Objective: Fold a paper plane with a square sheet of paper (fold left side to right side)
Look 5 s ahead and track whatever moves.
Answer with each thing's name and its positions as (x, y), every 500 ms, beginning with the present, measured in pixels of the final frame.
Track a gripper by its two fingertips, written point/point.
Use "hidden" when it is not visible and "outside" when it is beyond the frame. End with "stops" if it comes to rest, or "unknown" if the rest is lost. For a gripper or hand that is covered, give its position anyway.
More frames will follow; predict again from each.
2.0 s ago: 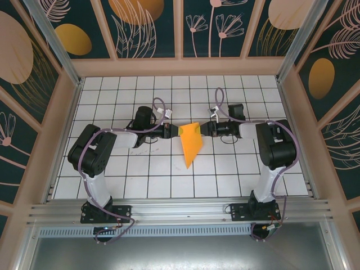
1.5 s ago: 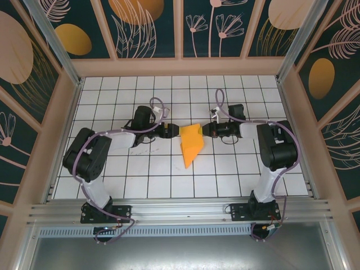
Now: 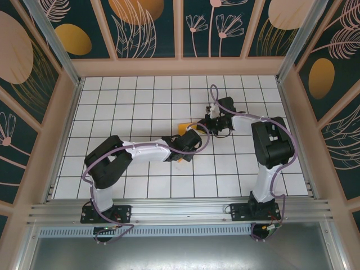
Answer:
orange paper plane: (188, 138) (193, 139) (198, 139) (201, 138) (202, 136) stops
robot's left gripper: (183, 146)/(190, 150) (186, 149)/(188, 150) (196, 143)/(197, 144) (202, 143)/(203, 143) (204, 140)/(205, 140) (205, 142)/(205, 142) (205, 142)/(206, 142) (203, 143)/(207, 142) (195, 134)/(199, 131) (198, 135)/(202, 132) (202, 136)/(205, 133)
robot's right gripper: (195, 129)/(195, 129) (195, 128)/(197, 129) (215, 115)/(223, 118) (217, 132)/(225, 136) (212, 131)/(218, 135) (210, 131)/(215, 134) (207, 129)/(211, 132) stops

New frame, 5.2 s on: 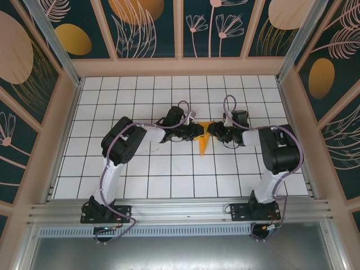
robot's right gripper: (207, 130)/(211, 133) (206, 128)/(211, 132) (209, 118)/(216, 124) (205, 119)/(213, 125) (203, 119)/(212, 125) (202, 120)/(211, 125) (202, 120)/(211, 125) (202, 120)/(211, 125) (206, 114)/(210, 116) (206, 127)/(206, 127) (207, 130)/(207, 130)

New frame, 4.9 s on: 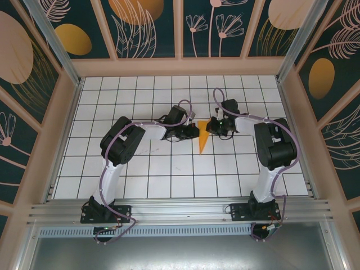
robot's left gripper: (199, 135)/(199, 135) (199, 135)/(199, 135) (190, 127)/(194, 126) (203, 141)/(206, 140) (204, 143)/(207, 142) (203, 147)/(206, 146) (202, 148)/(205, 148) stops
robot's right gripper: (207, 130)/(207, 130) (208, 132)/(209, 132) (208, 132)/(209, 132) (208, 132)/(209, 132) (208, 132)/(209, 132) (208, 132)/(209, 132) (208, 132)/(209, 132) (207, 130)/(207, 131) (204, 137)/(204, 137) (206, 134)/(206, 134) (207, 132)/(208, 132)

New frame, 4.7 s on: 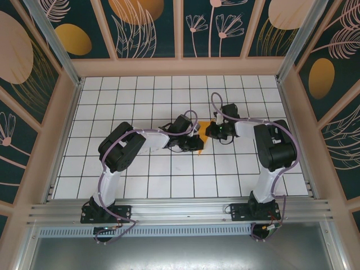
robot's right gripper: (206, 134)/(207, 134) (208, 131)/(208, 131) (214, 124)/(214, 124) (217, 120)/(217, 120) (224, 113)/(224, 113) (206, 126)/(206, 126) (207, 133)/(207, 133) stops

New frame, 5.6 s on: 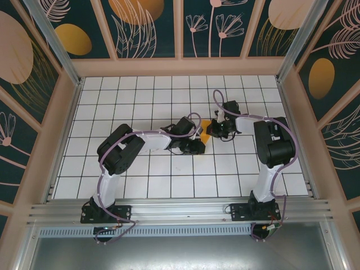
orange paper plane: (205, 133) (205, 133) (205, 133) (205, 133) (205, 132) (205, 132) (206, 129) (205, 130) (200, 133) (194, 137) (195, 138)
robot's left gripper: (202, 152)/(204, 152) (202, 153)/(204, 153) (200, 153)/(202, 153) (203, 150)/(205, 149) (202, 151)/(204, 151) (199, 157)/(201, 157) (181, 126)/(188, 124) (174, 118)/(182, 117) (165, 111)/(175, 110) (162, 110)/(174, 108) (152, 111)/(169, 109)
robot's right gripper: (207, 133)/(207, 133) (207, 133)/(207, 133) (207, 133)/(207, 133) (206, 133)/(207, 133) (206, 133)/(207, 133) (206, 132)/(206, 132) (210, 113)/(219, 116) (208, 131)/(213, 133) (197, 128)/(198, 128) (201, 139)/(205, 140) (194, 138)/(203, 138)

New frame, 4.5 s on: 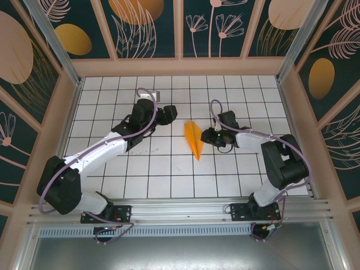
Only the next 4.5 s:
orange paper plane: (194, 137) (195, 138) (195, 138) (197, 127) (201, 104) (203, 107) stops
robot's left gripper: (162, 110)/(174, 108) (152, 111)/(168, 109) (151, 113)/(167, 111) (146, 110)/(164, 109) (144, 111)/(163, 110) (144, 112)/(164, 112) (145, 112)/(164, 110) (128, 107)/(145, 100) (95, 119)/(112, 109) (89, 128)/(109, 121)
robot's right gripper: (202, 138)/(207, 140) (194, 140)/(203, 140) (193, 146)/(199, 146) (196, 133)/(197, 133) (202, 111)/(202, 111) (203, 115)/(204, 115) (202, 116)/(207, 116) (211, 107)/(222, 107) (250, 118)/(270, 125) (249, 124)/(267, 130)

